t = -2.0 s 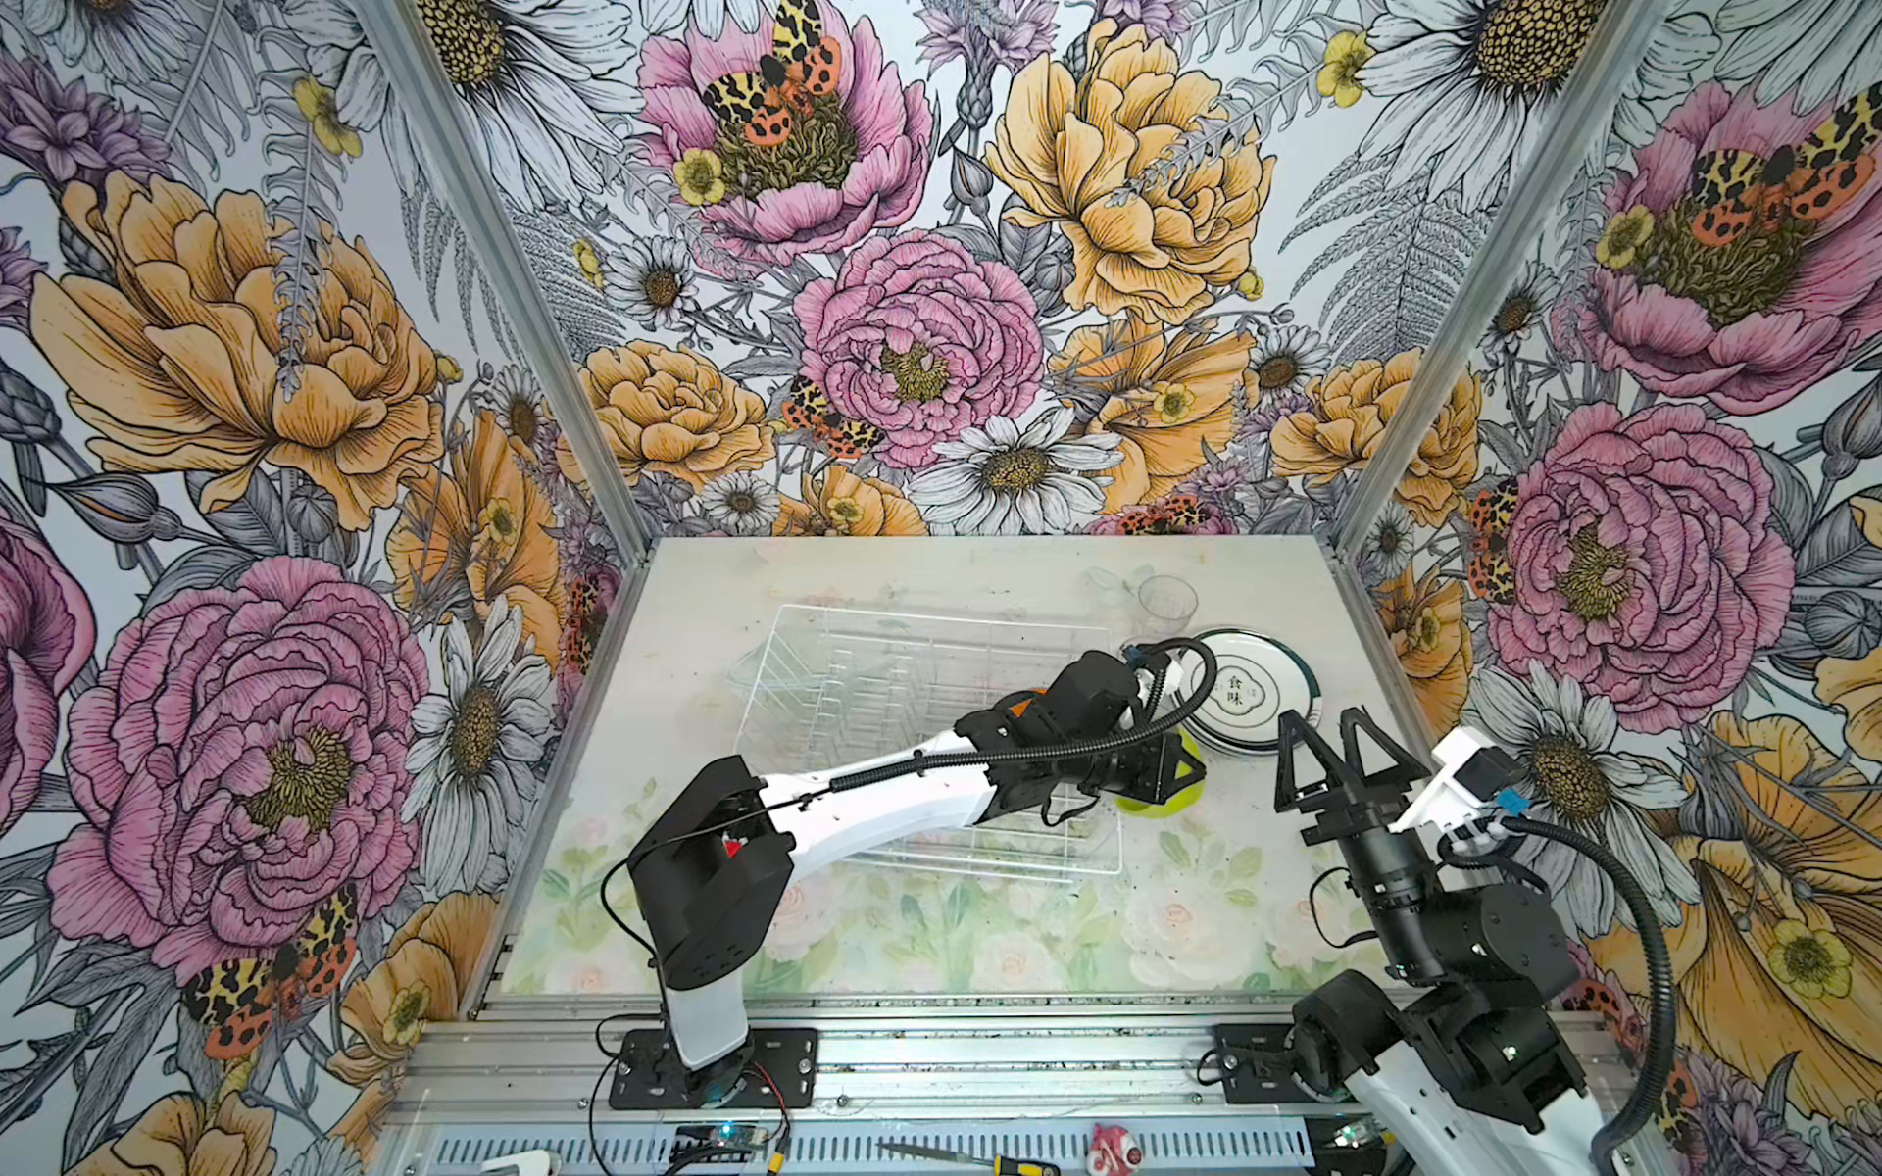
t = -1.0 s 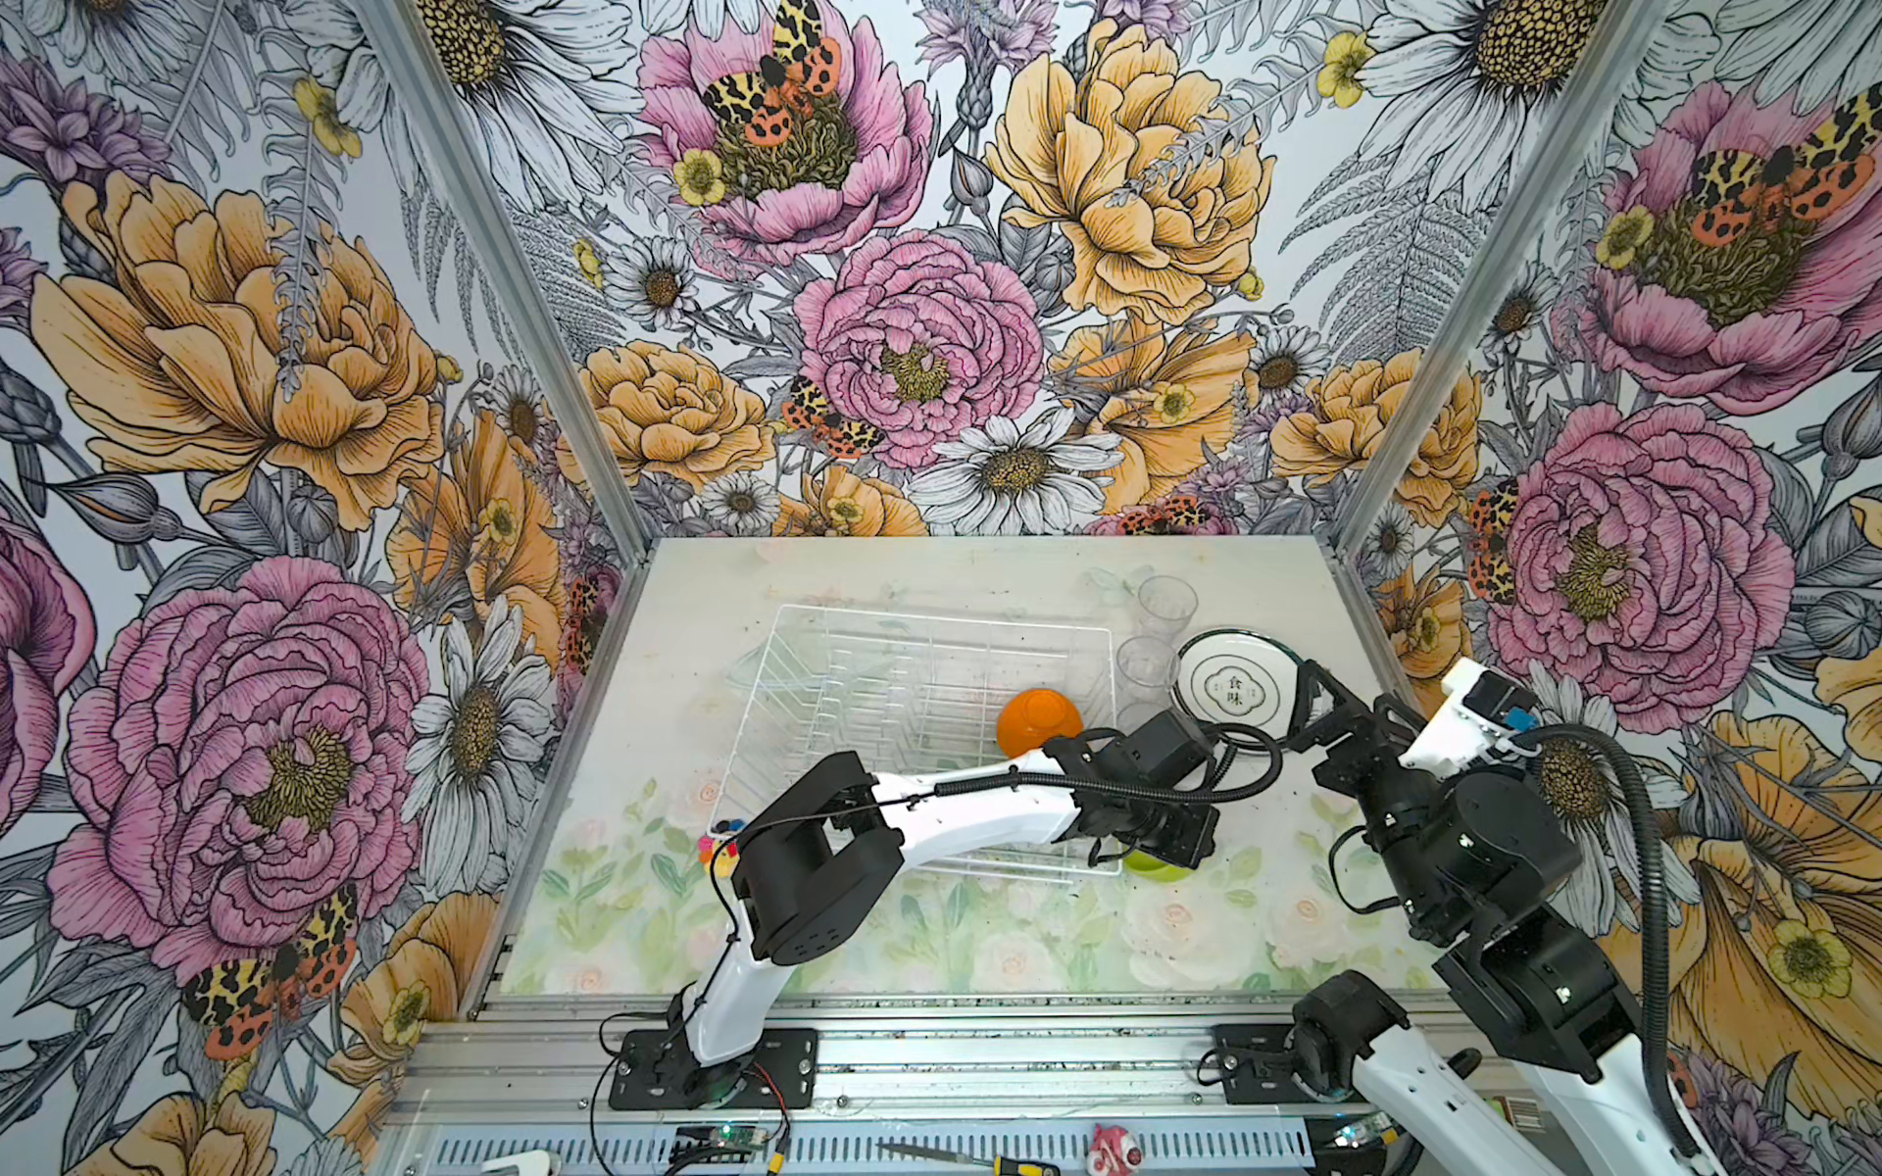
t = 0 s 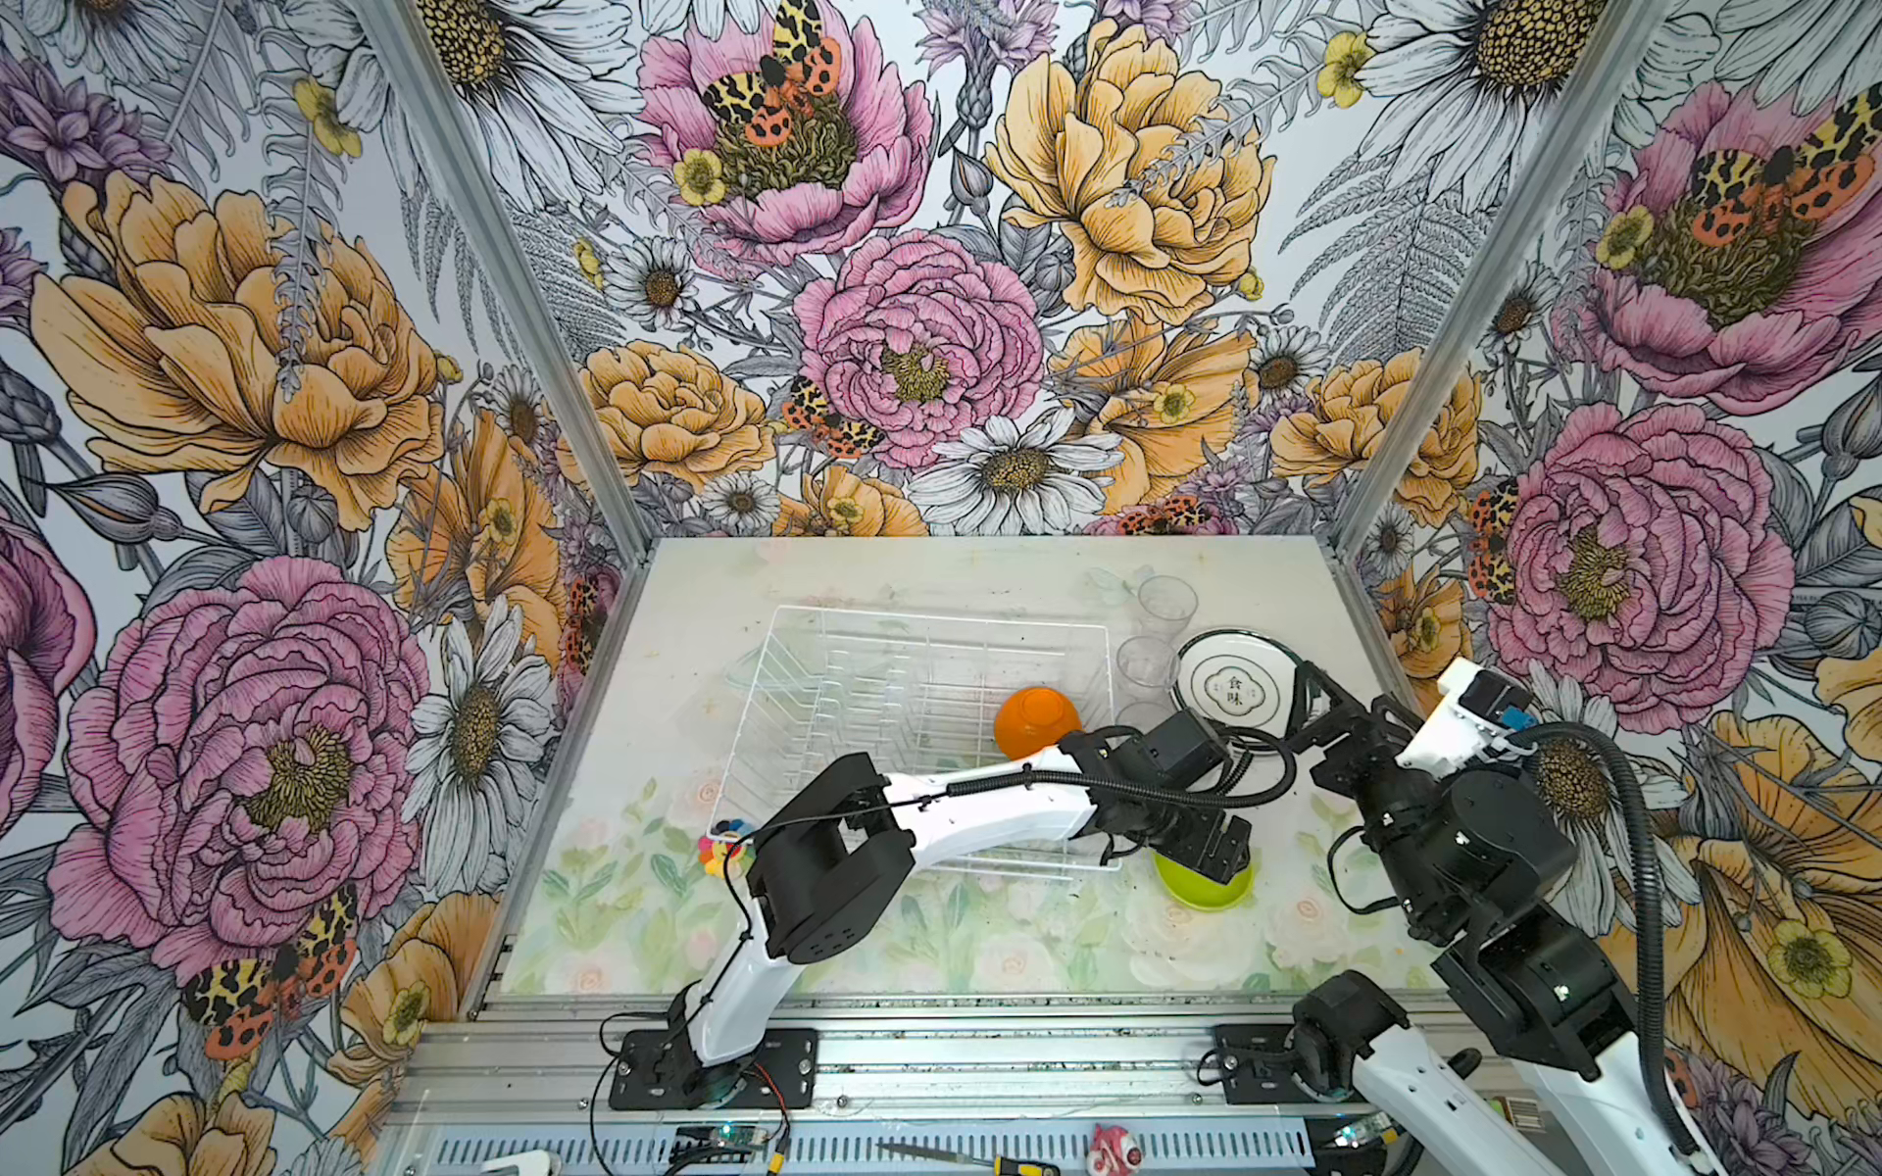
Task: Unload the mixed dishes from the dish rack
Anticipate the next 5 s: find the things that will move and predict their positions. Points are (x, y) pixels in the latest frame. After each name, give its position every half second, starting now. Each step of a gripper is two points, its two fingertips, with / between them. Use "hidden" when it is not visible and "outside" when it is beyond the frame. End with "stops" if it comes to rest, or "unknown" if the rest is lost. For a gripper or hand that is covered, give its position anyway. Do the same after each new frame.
robot's left gripper: (1173, 827)/(1246, 861) (1174, 821)/(1249, 856) (1154, 734)/(1231, 762) (947, 683)/(1022, 684) (833, 730)/(898, 714) (793, 726)/(855, 704) (788, 736)/(848, 714) stops
robot's right gripper: (1299, 666)/(1371, 699) (1293, 666)/(1366, 698) (1285, 666)/(1357, 698) (1103, 711)/(1183, 703) (1003, 748)/(1070, 699) (994, 779)/(1045, 720) (1000, 784)/(1044, 723) (1008, 765)/(1050, 706) (1016, 752)/(1058, 695) (1032, 717)/(1075, 664) (1009, 732)/(1050, 675)

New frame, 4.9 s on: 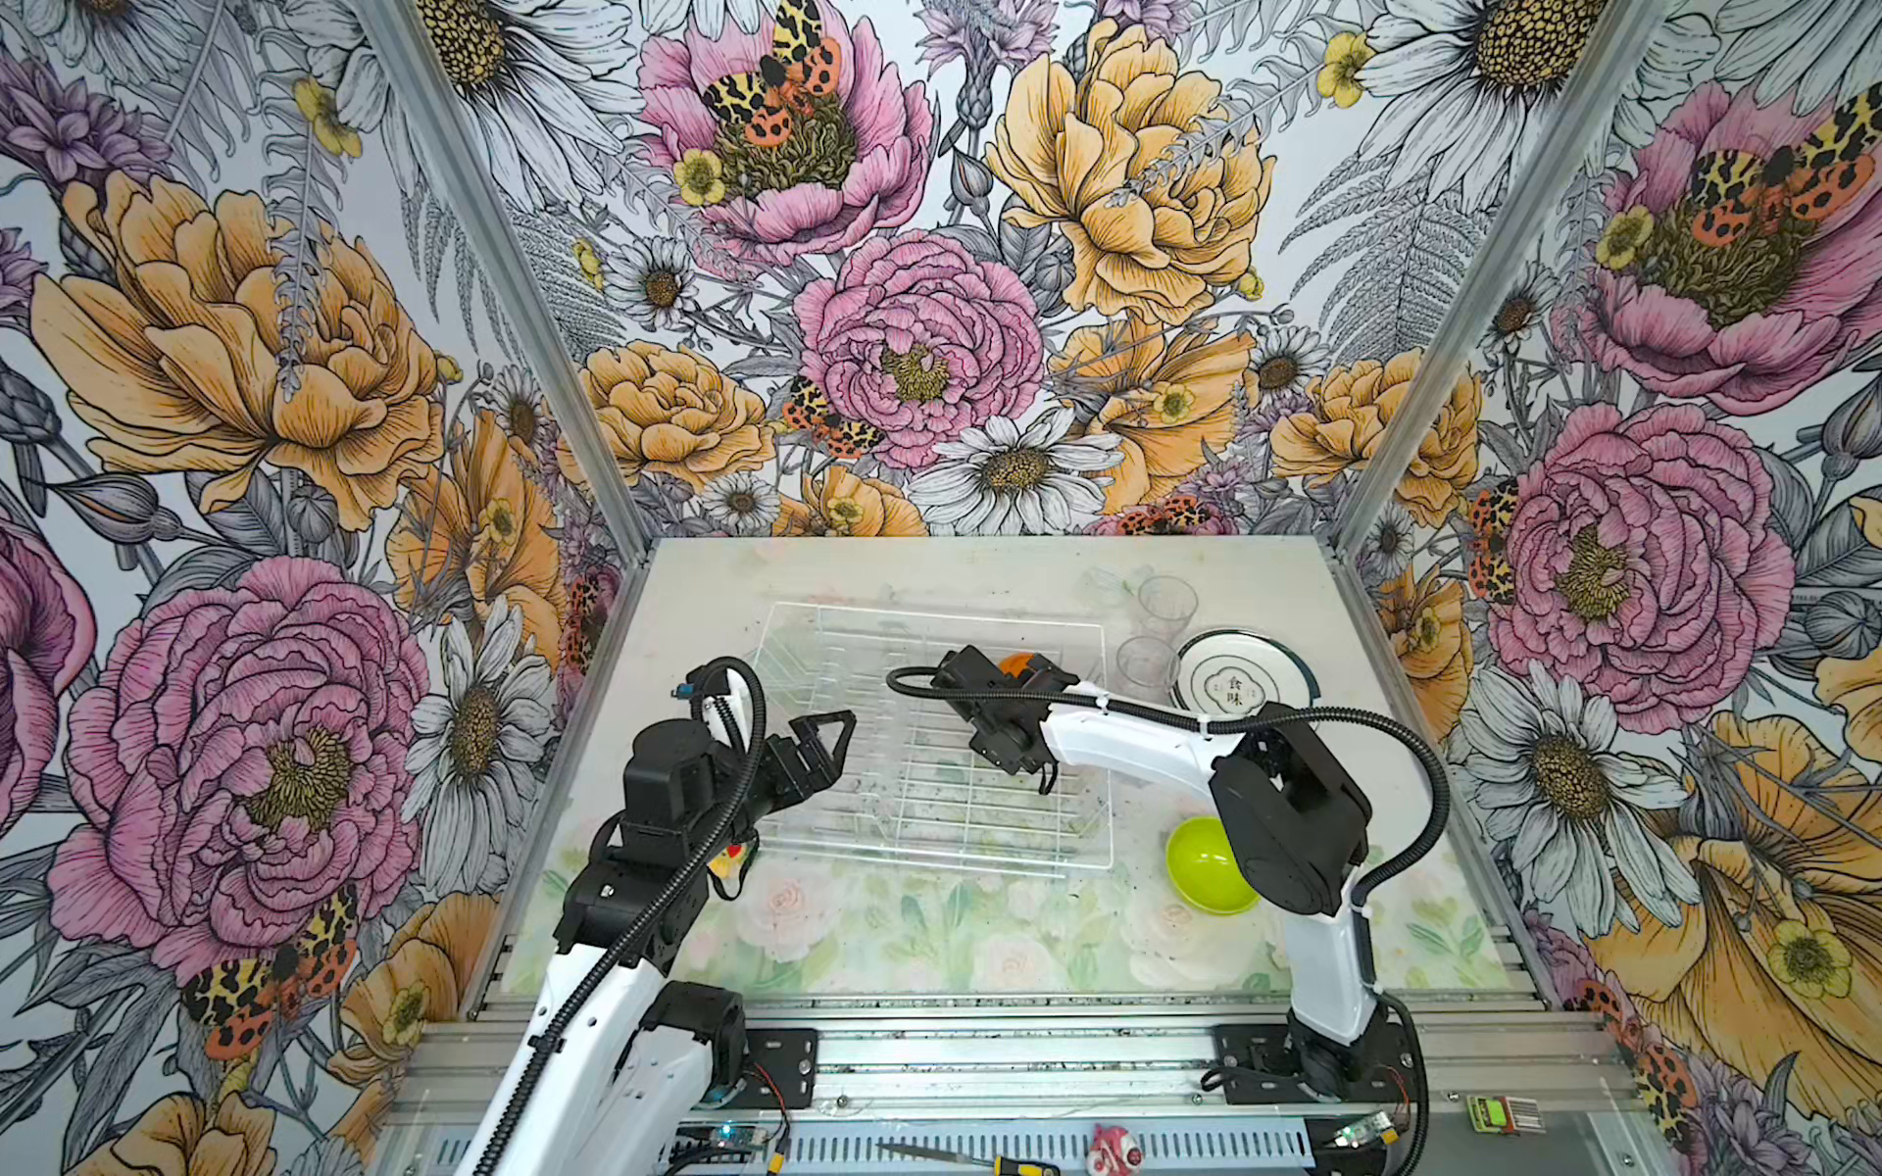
orange bowl with white interior: (1023, 694) (1017, 688) (1023, 679) (1026, 670) (1032, 664) (1019, 654) (1000, 652) (997, 650) (999, 649) (1004, 646) (1012, 640)
robot's right gripper: (1011, 731)/(1052, 675) (1005, 718)/(1041, 661) (1015, 705)/(1051, 650) (1024, 684)/(1054, 639) (1034, 670)/(1052, 638) (1039, 656)/(1048, 640) (1028, 649)/(1036, 635) (1011, 652)/(1023, 631) (1003, 650)/(1017, 625) (1001, 617)/(1005, 611) (1004, 613)/(1008, 608)

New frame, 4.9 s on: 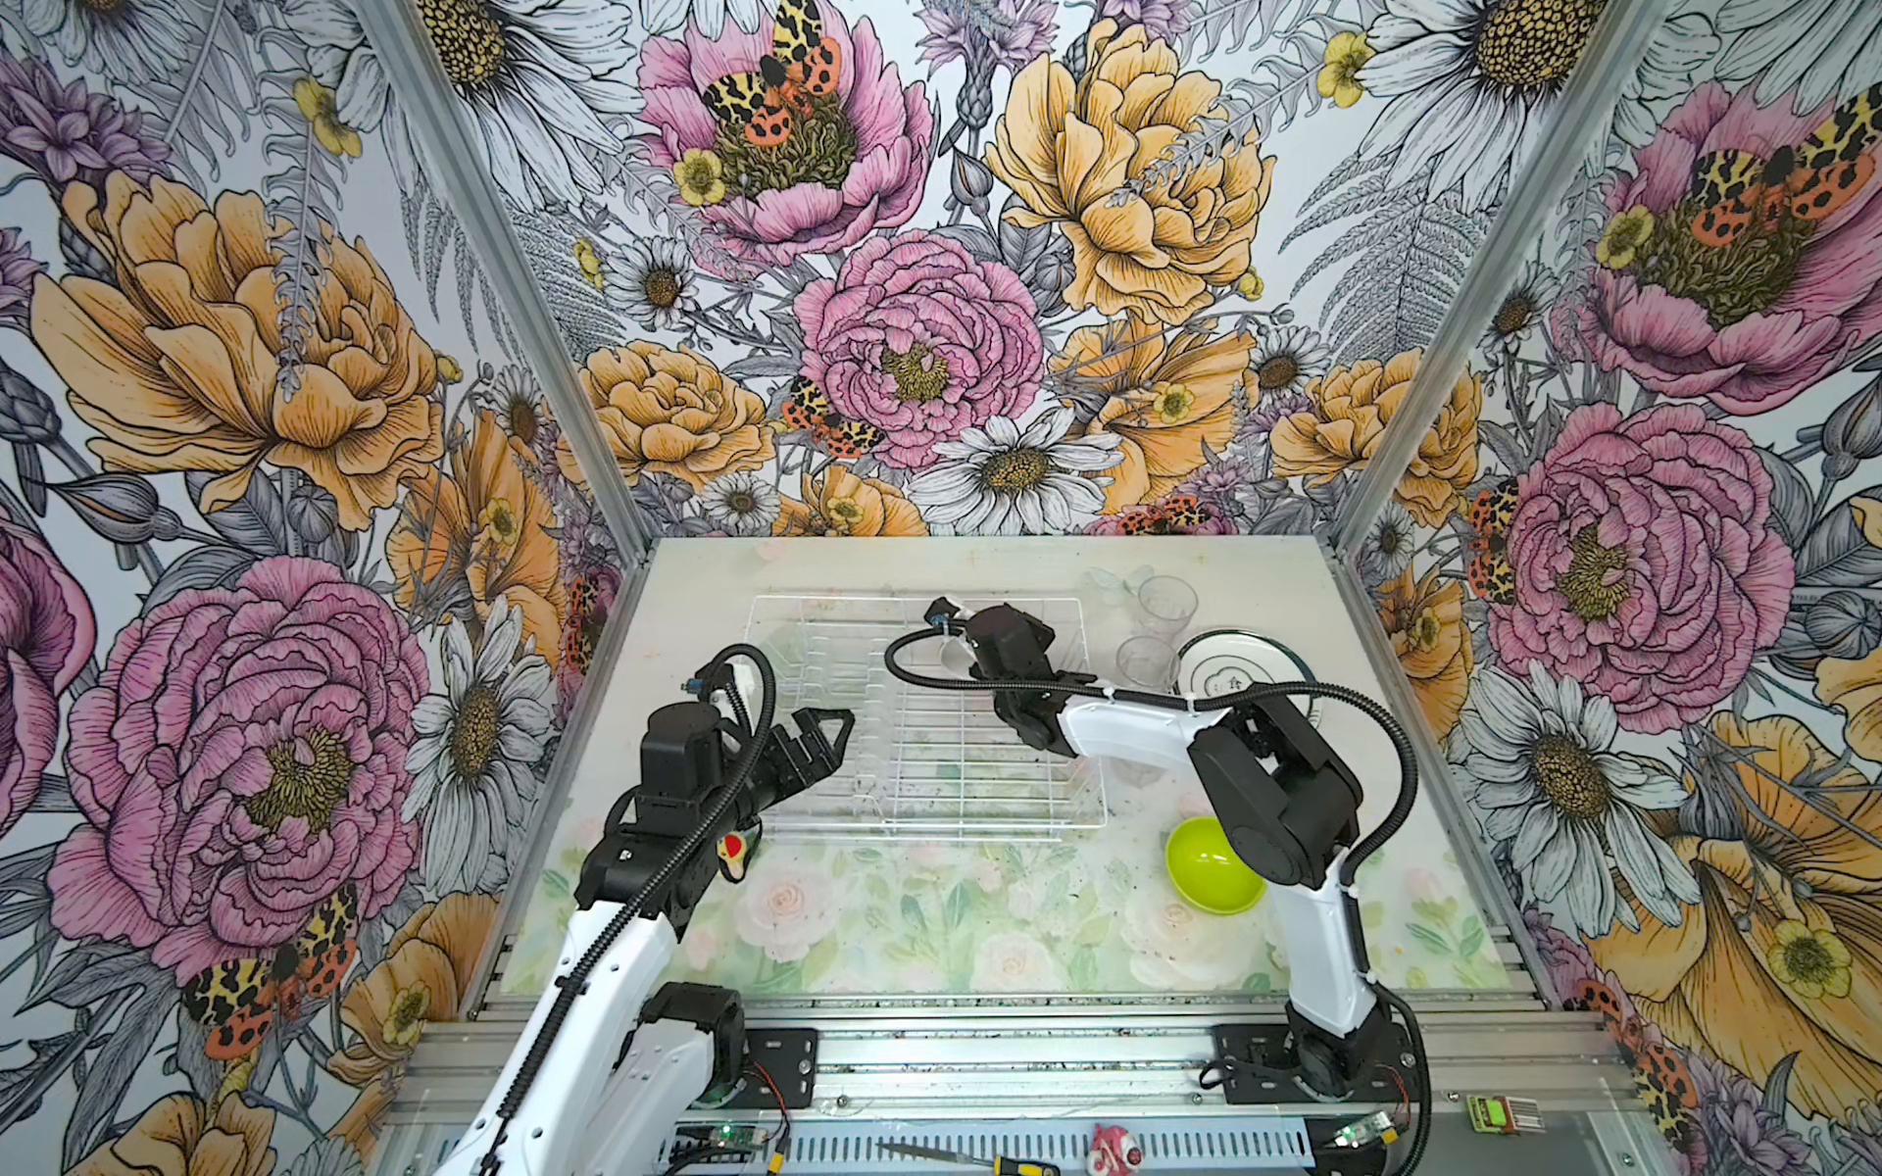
orange bowl with white interior: (1009, 644) (1027, 625) (1084, 634) (1156, 684) (1179, 736) (1197, 776) (1217, 805) (1215, 816) (1213, 831) (1208, 841) (1215, 848)
robot's left gripper: (795, 747)/(849, 717) (799, 743)/(853, 716) (823, 745)/(876, 726) (868, 751)/(930, 746) (898, 766)/(966, 769) (898, 757)/(968, 758) (896, 752)/(969, 755) (891, 744)/(963, 748) (886, 742)/(957, 745) stops
robot's right gripper: (1004, 619)/(1007, 613) (1031, 578)/(1038, 574) (1131, 622)/(1140, 620) (1210, 686)/(1218, 687) (1210, 738)/(1218, 739) (1249, 784)/(1256, 786) (1243, 813)/(1251, 815) (1244, 830)/(1251, 832) (1252, 855)/(1260, 857) (1246, 862)/(1254, 864) (1229, 858)/(1259, 866)

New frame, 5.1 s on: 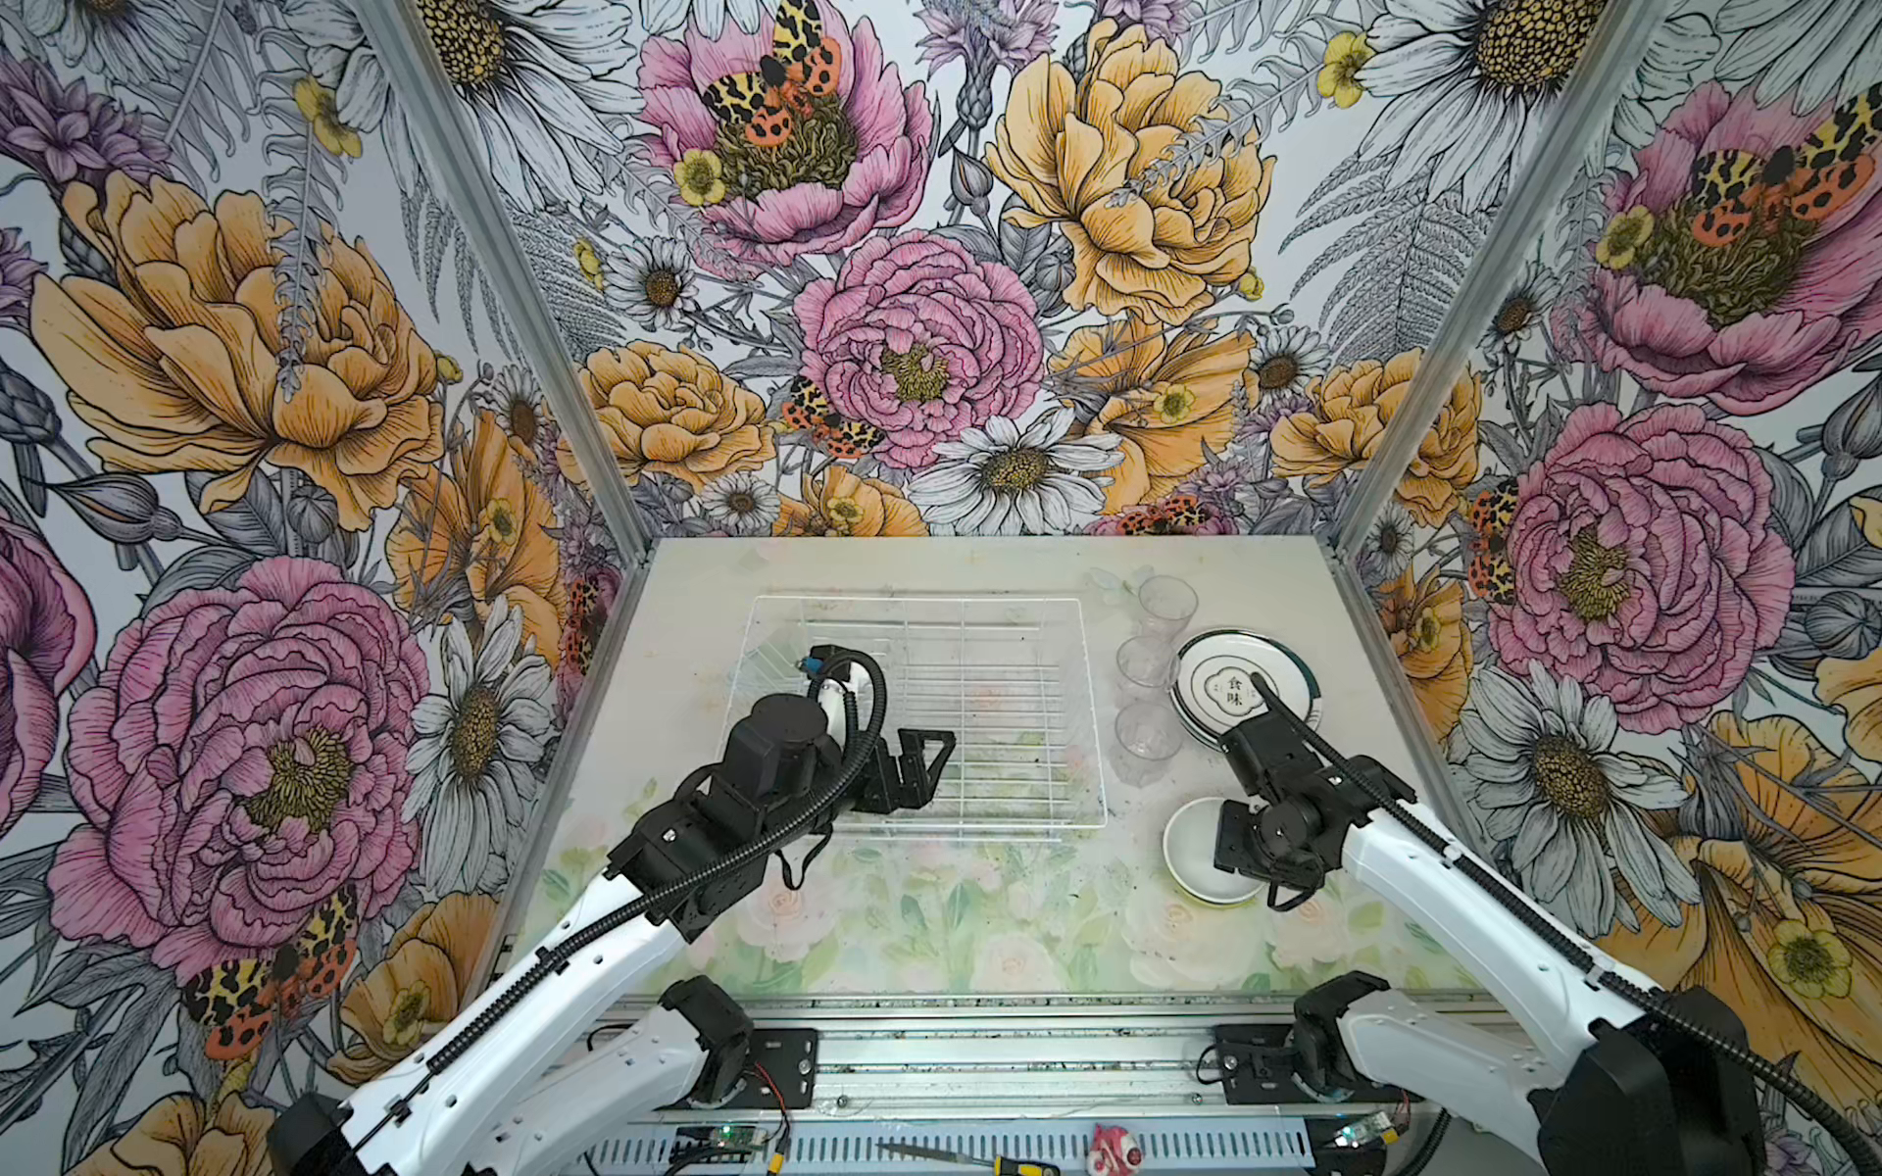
white wire dish rack: (914, 714) (914, 714) (914, 714) (914, 714) (914, 714) (914, 714) (919, 714) (947, 714) stops
robot's left gripper: (881, 737)/(950, 739) (880, 737)/(949, 738) (858, 720)/(928, 716) (718, 704)/(795, 673) (688, 733)/(762, 695) (629, 730)/(701, 683) (640, 755)/(712, 714) (675, 740)/(749, 710) (676, 741)/(750, 711) (652, 739)/(725, 707) (640, 743)/(713, 711)
robot's right gripper: (1222, 855)/(1268, 866) (1216, 817)/(1302, 845) (1221, 708)/(1307, 730) (1255, 664)/(1335, 688) (1238, 667)/(1312, 689) (1237, 679)/(1308, 703) (1242, 685)/(1314, 710) (1245, 691)/(1317, 716) (1244, 694)/(1316, 720) (1256, 696)/(1330, 722) (1257, 693)/(1331, 717)

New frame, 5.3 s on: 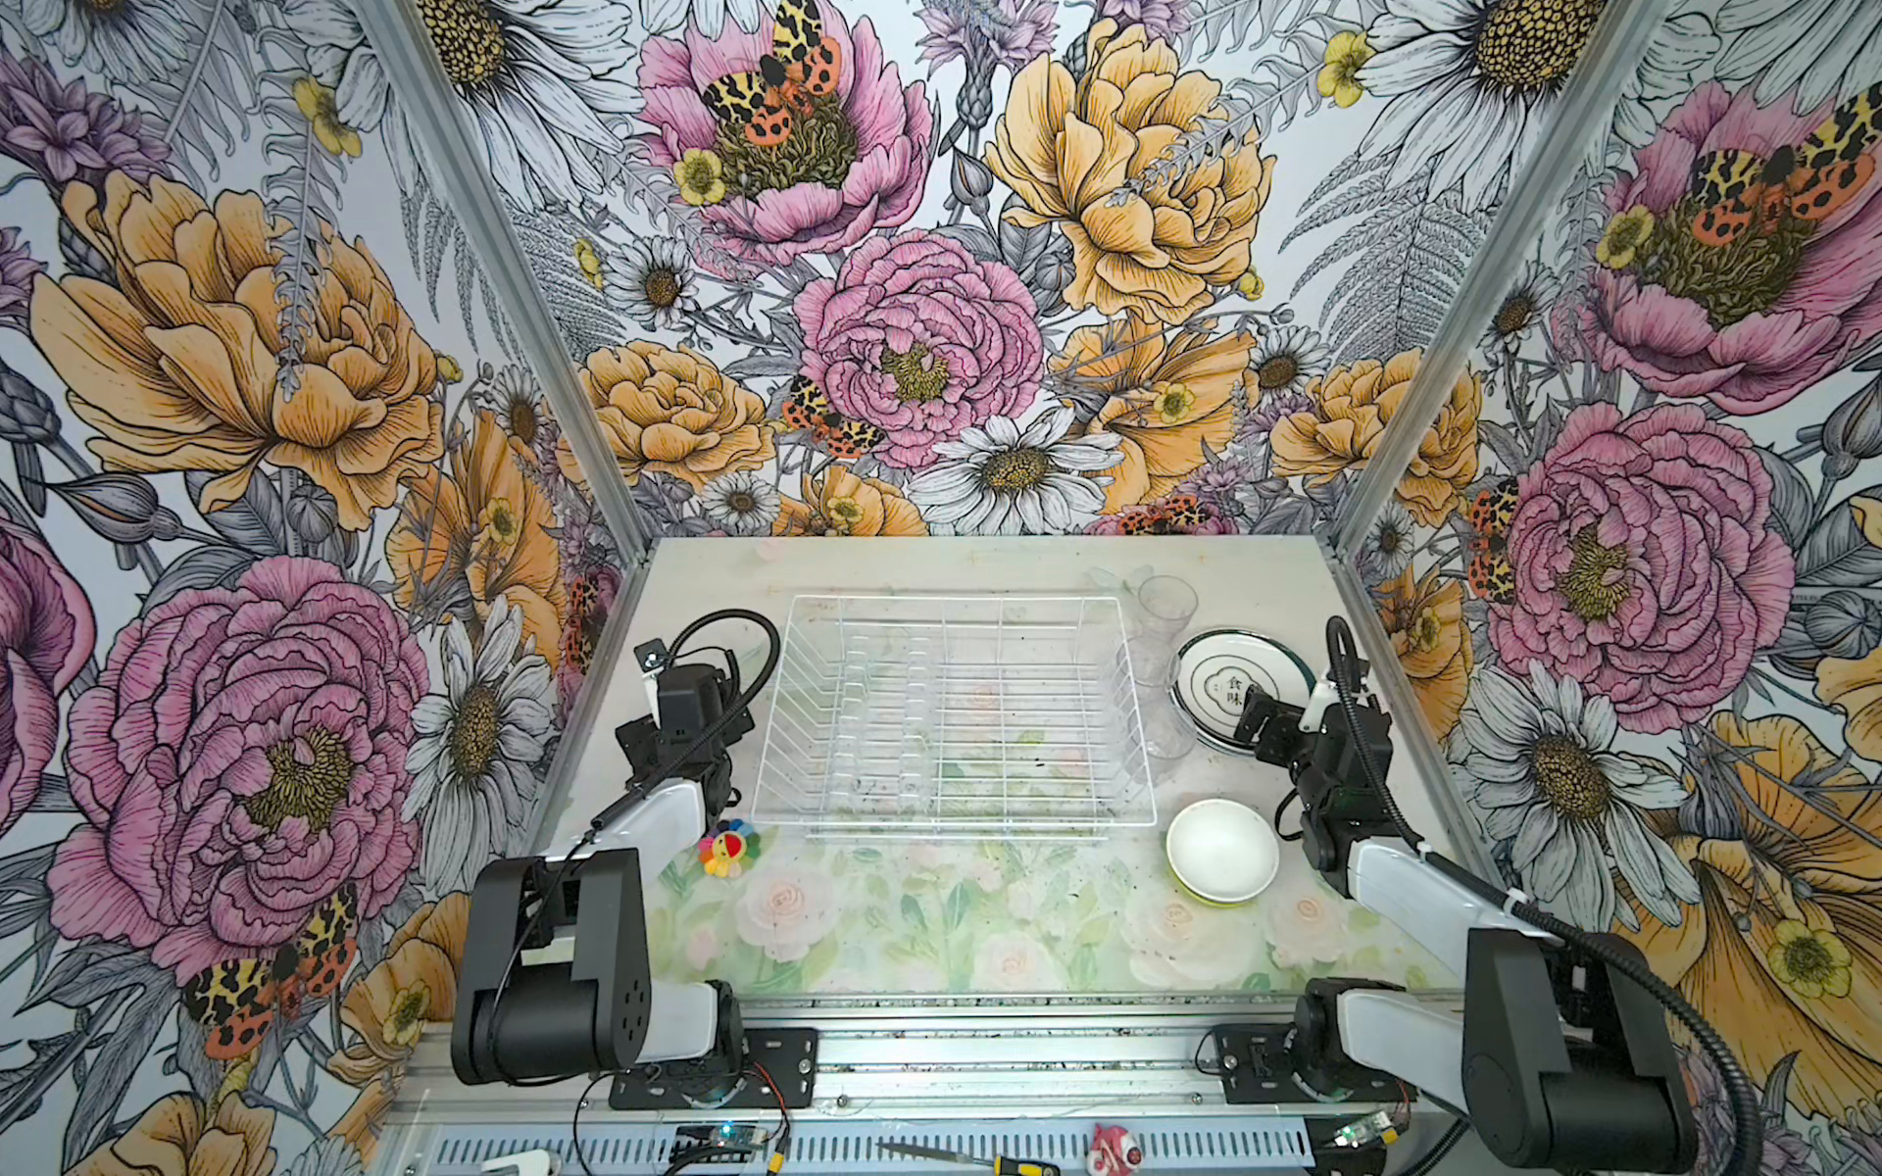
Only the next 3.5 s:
robot's left gripper: (644, 724)/(717, 693) (637, 712)/(709, 679) (646, 701)/(717, 670) (673, 690)/(744, 666) (669, 691)/(742, 667) (668, 691)/(741, 666) (687, 675)/(761, 659) (694, 671)/(771, 657)
robot's right gripper: (1253, 690)/(1326, 712) (1245, 688)/(1317, 709) (1249, 680)/(1323, 699) (1245, 675)/(1320, 690) (1231, 671)/(1305, 680) stops

